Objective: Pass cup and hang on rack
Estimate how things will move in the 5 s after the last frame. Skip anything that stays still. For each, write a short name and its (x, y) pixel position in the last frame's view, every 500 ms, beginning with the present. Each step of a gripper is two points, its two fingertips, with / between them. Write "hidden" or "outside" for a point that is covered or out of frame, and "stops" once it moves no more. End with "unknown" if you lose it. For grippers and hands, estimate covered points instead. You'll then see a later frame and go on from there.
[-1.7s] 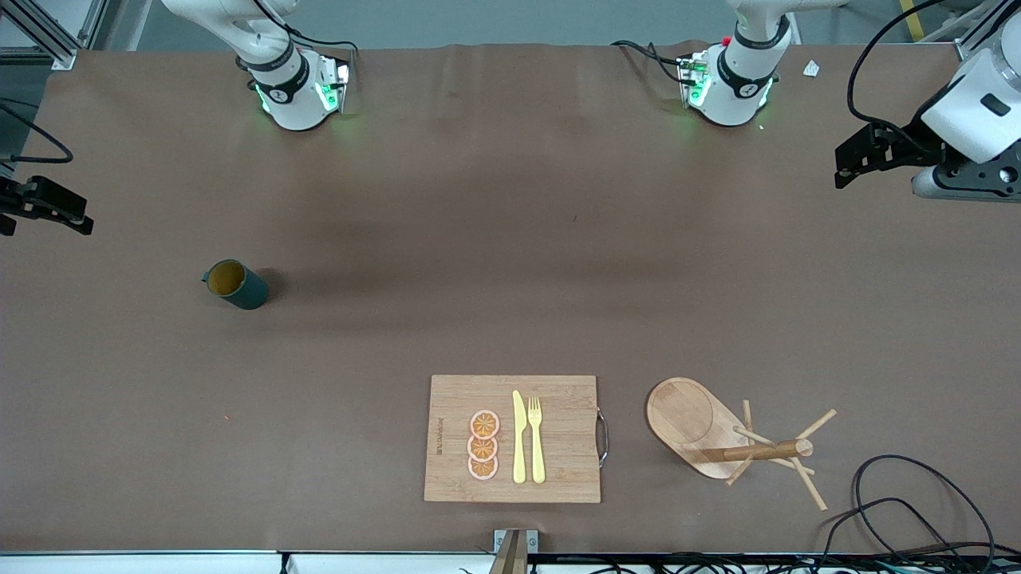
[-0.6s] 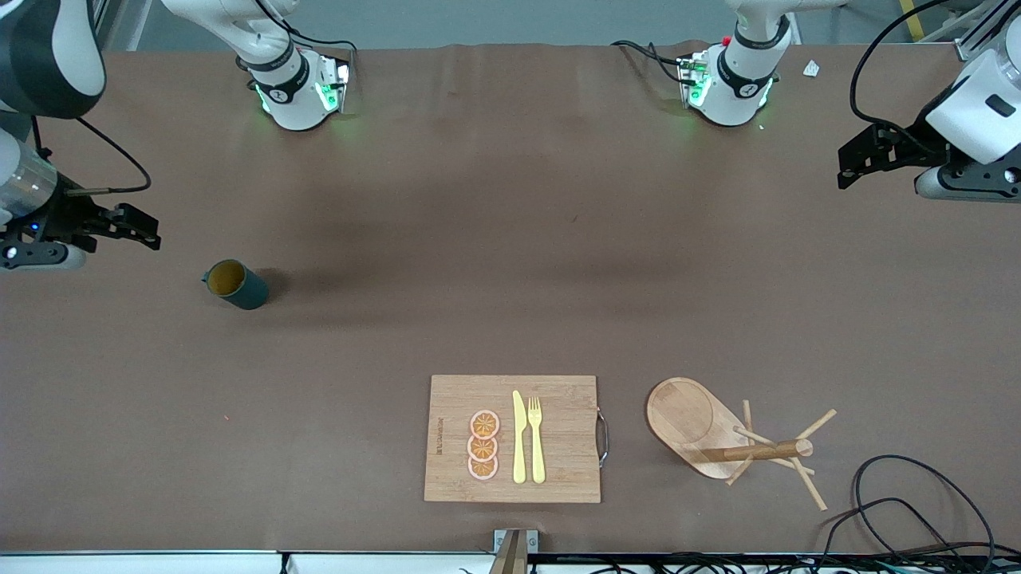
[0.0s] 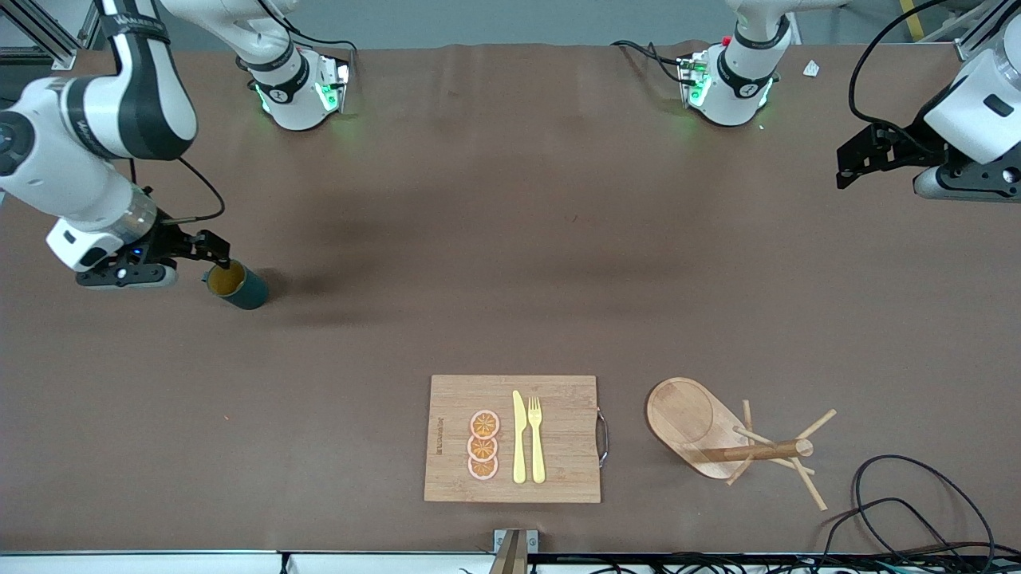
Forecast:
dark teal cup: (236, 284) (236, 284) (237, 284) (238, 284) (239, 284) (241, 283) (245, 281) (260, 280) (318, 265) (391, 240) (461, 228)
robot's right gripper: (174, 267)/(224, 264) (200, 277)/(246, 276) (216, 283)/(258, 283) (224, 278)/(265, 278) (236, 272)/(271, 273) (247, 275)/(265, 276) (255, 277)/(257, 277) (271, 277)/(274, 277) (319, 262)/(322, 262) (408, 228)/(410, 229) (486, 219)/(489, 219)

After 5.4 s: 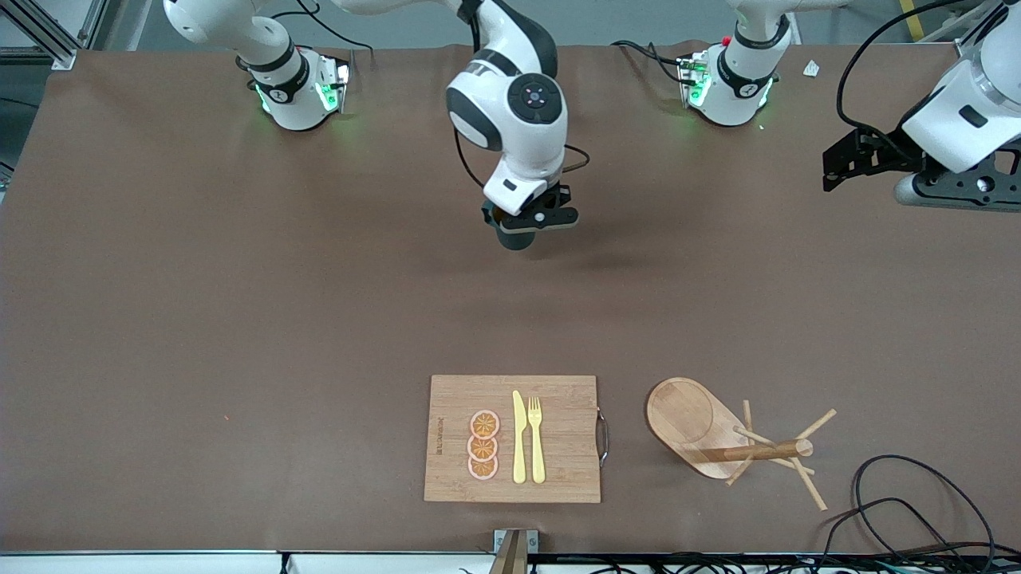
dark teal cup: (515, 225) (541, 231) (537, 244) stops
robot's left gripper: (828, 186)/(897, 191) (819, 186)/(888, 193) (813, 185)/(882, 192) (811, 188)/(880, 195) (767, 208)/(834, 216) (721, 218)/(786, 225) (699, 223)/(762, 219) (700, 231)/(761, 219) (652, 228)/(710, 210) (572, 209)/(624, 192) (516, 192)/(561, 173)
robot's right gripper: (533, 218)/(536, 217) (560, 226)/(563, 226) (550, 244)/(552, 244) (550, 248)/(552, 248) (551, 246)/(553, 246) (551, 245)/(553, 247) (546, 240)/(563, 250) (538, 206)/(577, 230) (407, 217)/(460, 235) (183, 254)/(246, 252) (51, 254)/(117, 248)

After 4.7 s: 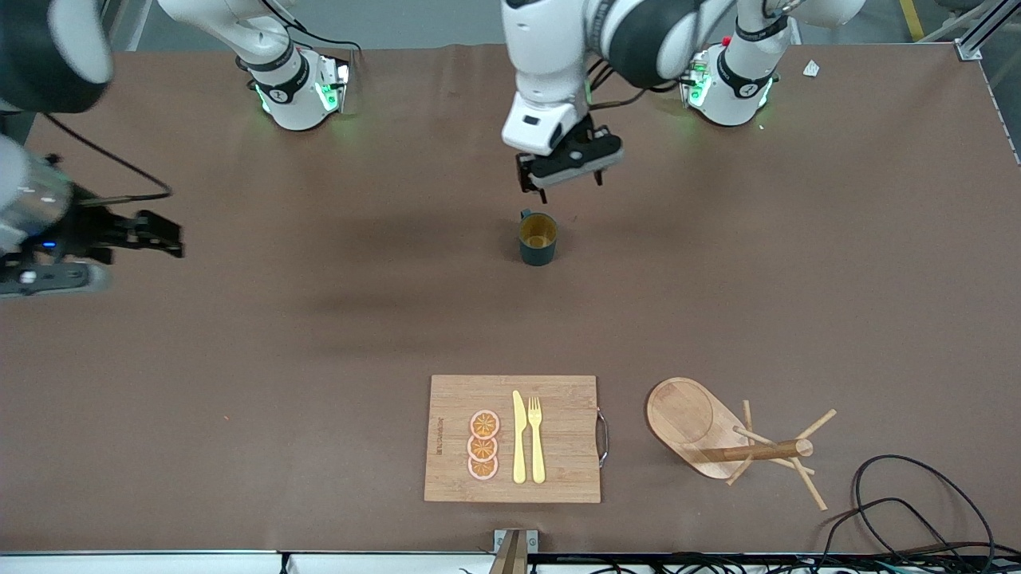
dark teal cup: (538, 239) (538, 239) (538, 239) (538, 239) (538, 239) (537, 239) (525, 242) (512, 244) (530, 257) (584, 283) (637, 308)
robot's left gripper: (545, 199)/(596, 182) (506, 196)/(548, 175) (496, 202)/(533, 183) (505, 214)/(538, 196) (514, 219)/(536, 206) (516, 224)/(534, 214) (518, 224)/(526, 219) (503, 231)/(511, 227) (491, 217)/(499, 211) (562, 226)/(571, 218) (657, 292)/(663, 282)
robot's right gripper: (114, 257)/(179, 251) (43, 253)/(109, 248) (55, 249)/(119, 244) (60, 241)/(123, 235) stops

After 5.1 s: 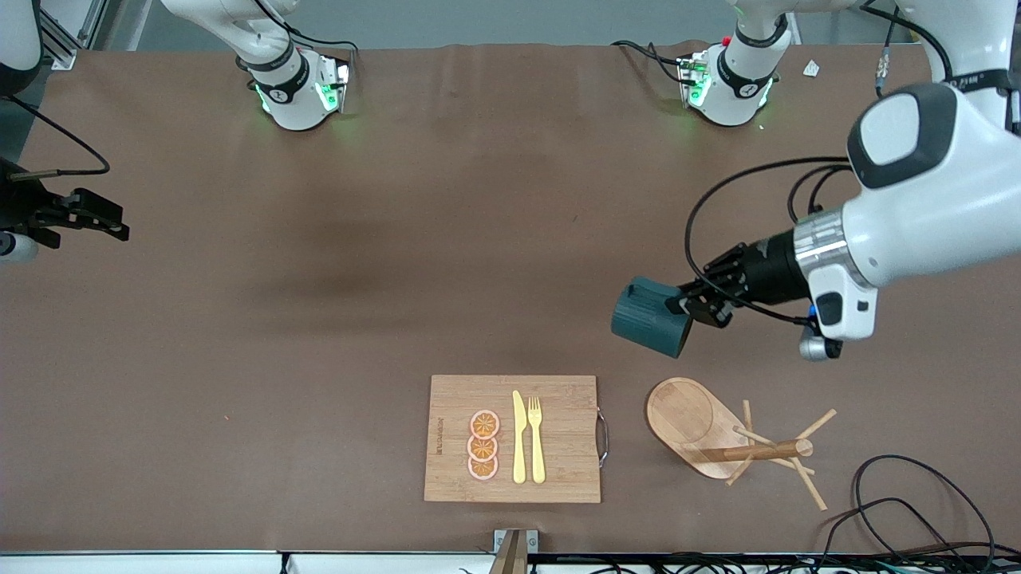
dark teal cup: (653, 316) (670, 346) (688, 376) (705, 399) (721, 411) (734, 422) (736, 425) (737, 428) stops
robot's left gripper: (670, 308)/(675, 298) (689, 350)/(691, 340) (718, 375)/(719, 365) (731, 393)/(730, 384) (759, 405)/(756, 395) (767, 411)/(763, 402) (768, 415)/(763, 406) (771, 417)/(767, 408) (773, 419)/(768, 410) (791, 435)/(771, 401) (792, 415)/(786, 382)

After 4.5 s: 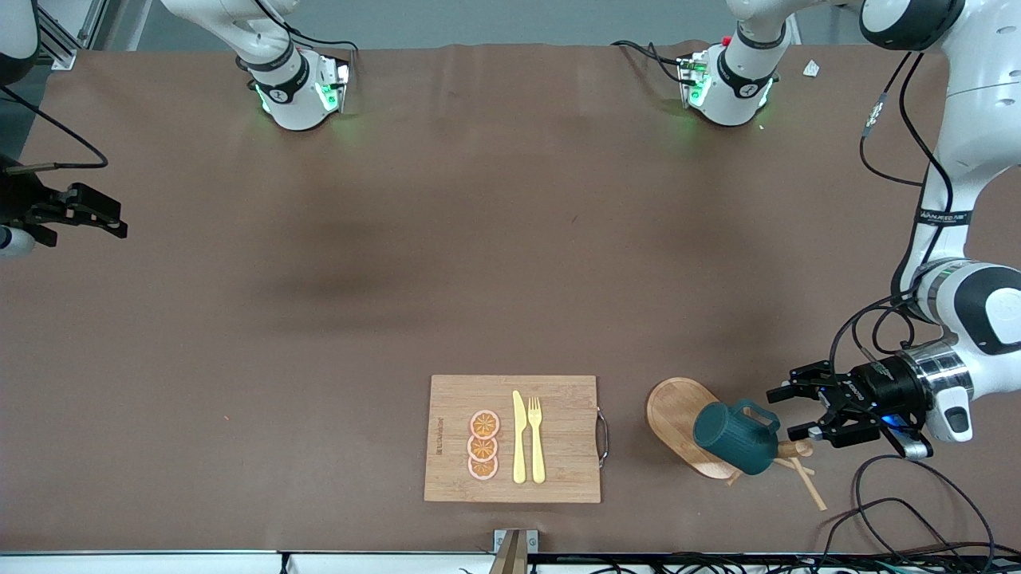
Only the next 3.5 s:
robot's left gripper: (793, 436)/(772, 401) (790, 413)/(787, 381) (772, 373)/(802, 349) (796, 319)/(851, 302) (825, 265)/(890, 256) (838, 193)/(905, 187) (848, 175)/(916, 173) (839, 173)/(906, 170)

